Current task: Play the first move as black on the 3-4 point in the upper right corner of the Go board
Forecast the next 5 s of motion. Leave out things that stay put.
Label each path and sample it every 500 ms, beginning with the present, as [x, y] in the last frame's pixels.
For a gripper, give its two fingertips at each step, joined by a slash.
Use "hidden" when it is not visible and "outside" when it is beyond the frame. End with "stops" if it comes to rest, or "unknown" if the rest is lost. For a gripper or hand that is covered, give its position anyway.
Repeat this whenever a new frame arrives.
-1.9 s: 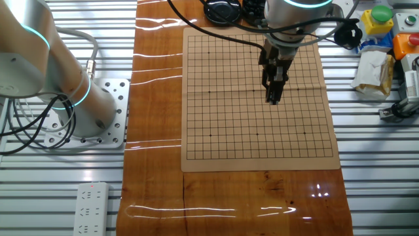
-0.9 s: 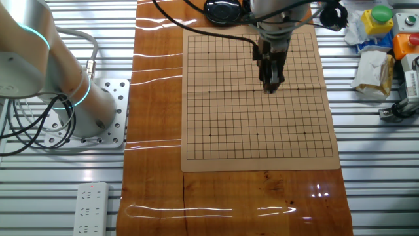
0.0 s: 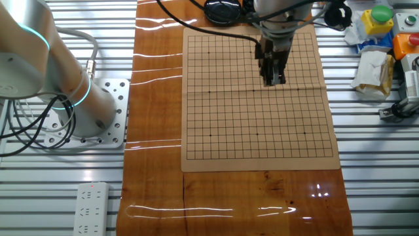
gripper: [267, 86]/[267, 86] [274, 75]/[274, 75] [281, 67]/[281, 67] stops

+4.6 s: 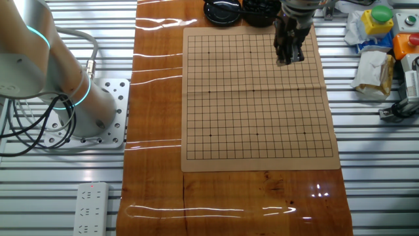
gripper: [280, 67]/[280, 67] [281, 67]/[281, 67] [282, 66]/[282, 66] [287, 45]/[287, 45] [281, 23]/[281, 23] [270, 12]/[270, 12] [261, 3]/[261, 3] stops

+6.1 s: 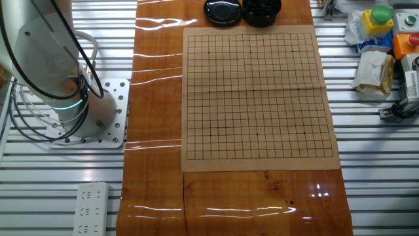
gripper: [259, 3]/[259, 3] [259, 3]/[259, 3] [259, 3]/[260, 5] [259, 4]/[261, 9] [262, 4]/[263, 8] stops

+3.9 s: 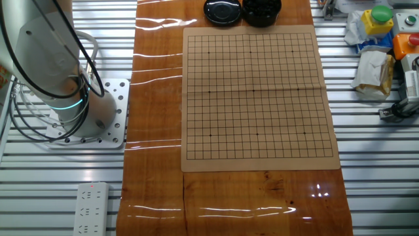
gripper: [263, 8]/[263, 8] [263, 7]/[263, 8] [264, 5]/[265, 9] [264, 6]/[265, 10] [264, 7]/[265, 11] [264, 8]/[265, 11] [265, 8]/[265, 8] [265, 6]/[265, 6] [265, 7]/[265, 8] [264, 7]/[267, 15] [263, 7]/[266, 16]

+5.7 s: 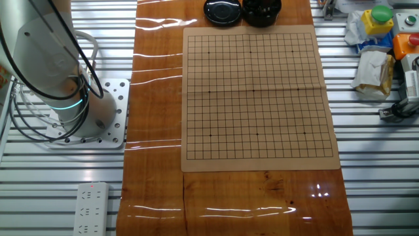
black Go stone: hidden hidden hidden hidden hidden hidden [272, 19] [272, 21] [272, 24] [277, 37] [279, 49]
gripper: [261, 10]/[264, 18] [260, 11]/[263, 19] [261, 14]/[262, 16] [262, 15]/[262, 15] [262, 12]/[262, 13] [264, 13]/[264, 13] [269, 19]/[269, 20] [270, 29]/[271, 30] [270, 30]/[270, 31] [274, 36]/[274, 37] [277, 54]/[278, 55]

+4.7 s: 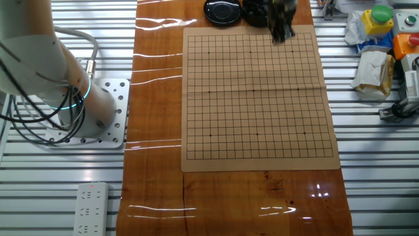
black Go stone: [278, 43] [280, 52] [280, 54] [280, 54] [280, 54] [280, 54] [280, 54] [280, 54] [283, 67] [287, 88] [293, 111]
gripper: [276, 45]/[276, 46] [278, 57]/[278, 58] [278, 58]/[278, 59] [277, 58]/[278, 59] [278, 59]/[278, 59] [278, 59]/[278, 59] [278, 58]/[278, 59] [278, 58]/[278, 59] [281, 68]/[281, 69] [285, 92]/[285, 93] [289, 114]/[289, 115]

